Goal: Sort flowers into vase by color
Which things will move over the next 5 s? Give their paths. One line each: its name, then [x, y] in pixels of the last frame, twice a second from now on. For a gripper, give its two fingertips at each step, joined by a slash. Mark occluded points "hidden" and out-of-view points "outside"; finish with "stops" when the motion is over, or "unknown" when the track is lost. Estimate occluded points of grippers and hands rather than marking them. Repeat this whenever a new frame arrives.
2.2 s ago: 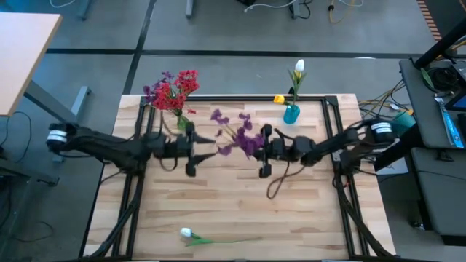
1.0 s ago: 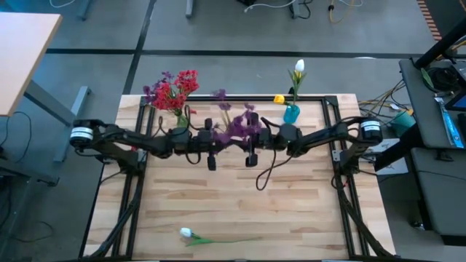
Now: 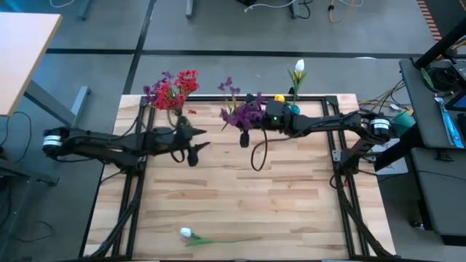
purple flower sprig: [241, 110] [242, 105] [242, 105] [242, 105] [242, 105] [245, 100] [245, 100] [228, 97] [215, 95] [206, 93] [200, 93]
robot's left gripper: [208, 133]/[211, 142] [188, 131]/[195, 138] [172, 121]/[184, 125] [172, 115]/[184, 119] [175, 114]/[187, 118] [178, 113]/[190, 117] [180, 111]/[192, 115] [183, 112]/[192, 115] stops
robot's right gripper: [224, 117]/[224, 117] [225, 112]/[225, 112] [225, 112]/[225, 112] [225, 112]/[225, 112] [225, 111]/[225, 111] [225, 106]/[225, 106] [225, 105]/[225, 105] [210, 99]/[210, 99] [195, 103]/[195, 103] [187, 101]/[187, 100] [187, 103]/[187, 103]

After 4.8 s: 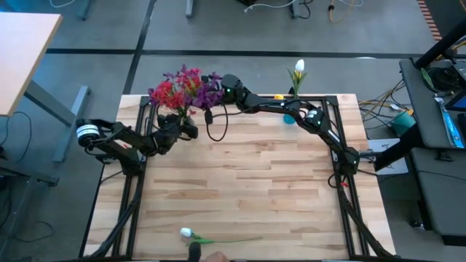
purple flower sprig: [201, 92] [200, 92] [199, 90] [198, 91] [197, 94] [195, 97] [194, 100] [193, 99] stops
robot's right gripper: [186, 102]/[186, 102] [186, 103]/[186, 103] [185, 102]/[185, 101] [186, 104]/[186, 97] [181, 112]/[181, 108] [182, 107]/[182, 106] [186, 109]/[186, 101] [188, 110]/[188, 101] [188, 106]/[188, 101] stops

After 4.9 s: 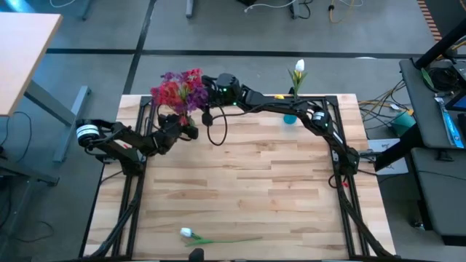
purple flower sprig: [191, 96] [189, 102] [188, 104] stops
robot's left gripper: [185, 114]/[190, 116] [185, 114]/[190, 117] [185, 114]/[190, 117] [182, 113]/[191, 116] [177, 115]/[189, 120] [179, 134]/[188, 140] [175, 131]/[183, 139] [159, 147]/[166, 154] [179, 174]/[179, 186] [178, 196]/[176, 212] [177, 205]/[175, 222]
robot's right gripper: [187, 103]/[187, 102] [187, 107]/[187, 106] [187, 109]/[187, 106] [191, 113]/[191, 102] [199, 116]/[200, 105] [218, 127]/[218, 117] [233, 144]/[234, 134] [244, 168]/[244, 157] [227, 211]/[227, 198] [218, 237]/[218, 224] [222, 244]/[223, 231]

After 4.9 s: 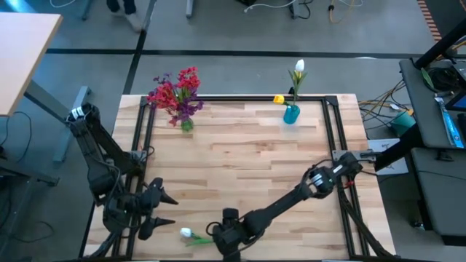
white tulip: [211, 238] [210, 238] [223, 212] [236, 187] [246, 164] [245, 153] [244, 142] [249, 136] [272, 116] [307, 87] [315, 71]
robot's left gripper: [178, 205]/[175, 221] [178, 201]/[176, 217] [177, 200]/[175, 217] [189, 204]/[185, 222] [225, 163]/[222, 178] [247, 160]/[245, 173] [251, 157]/[251, 158] [249, 155]/[249, 155] [247, 145]/[248, 150] [244, 138]/[246, 150] [243, 135]/[245, 146]
robot's right gripper: [222, 245]/[222, 232] [223, 236]/[223, 234] [231, 225]/[231, 225] [235, 195]/[235, 195] [253, 169]/[253, 169] [244, 167]/[244, 167] [243, 158]/[243, 156] [241, 153]/[242, 145] [266, 122]/[266, 121] [303, 91]/[303, 91] [307, 78]/[307, 78]

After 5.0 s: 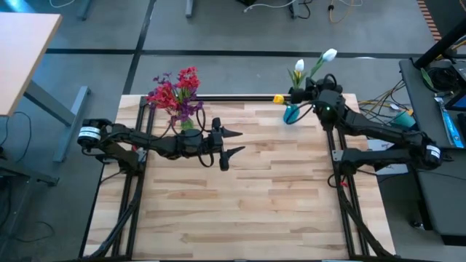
white tulip: [315, 71] [315, 72] [314, 73] [315, 74] [317, 74] [317, 75] [318, 76] [317, 75] [313, 73] [309, 70] [306, 70]
robot's right gripper: [307, 78]/[307, 78] [307, 78]/[307, 78] [306, 79]/[306, 79] [302, 80]/[307, 79] [298, 82]/[309, 80] [298, 82]/[309, 79] [300, 81]/[311, 79] [300, 81]/[310, 79] [305, 78]/[306, 78] stops

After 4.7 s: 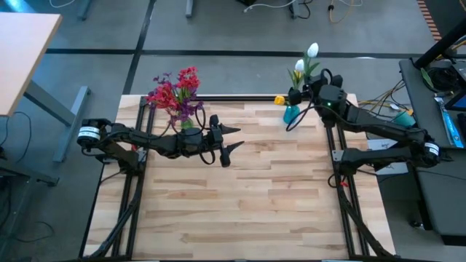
white tulip: [307, 69] [305, 70] [303, 71] [303, 72] [303, 73] [303, 75] [301, 79] [298, 83] stops
robot's left gripper: [241, 130]/[244, 141] [241, 130]/[244, 141] [241, 130]/[244, 141] [241, 130]/[244, 141] [241, 130]/[244, 141] [241, 130]/[244, 141] [241, 130]/[244, 141] [241, 130]/[244, 141] [230, 130]/[233, 141] [196, 161]/[195, 175] [145, 196]/[144, 201]
robot's right gripper: [305, 74]/[305, 74] [304, 75]/[304, 75] [301, 75]/[301, 75] [301, 76]/[301, 76] [301, 77]/[301, 77] [301, 79]/[301, 79] [299, 84]/[301, 83] [297, 85]/[305, 83] [300, 86]/[312, 83] [296, 106]/[305, 97] [302, 153]/[304, 140]

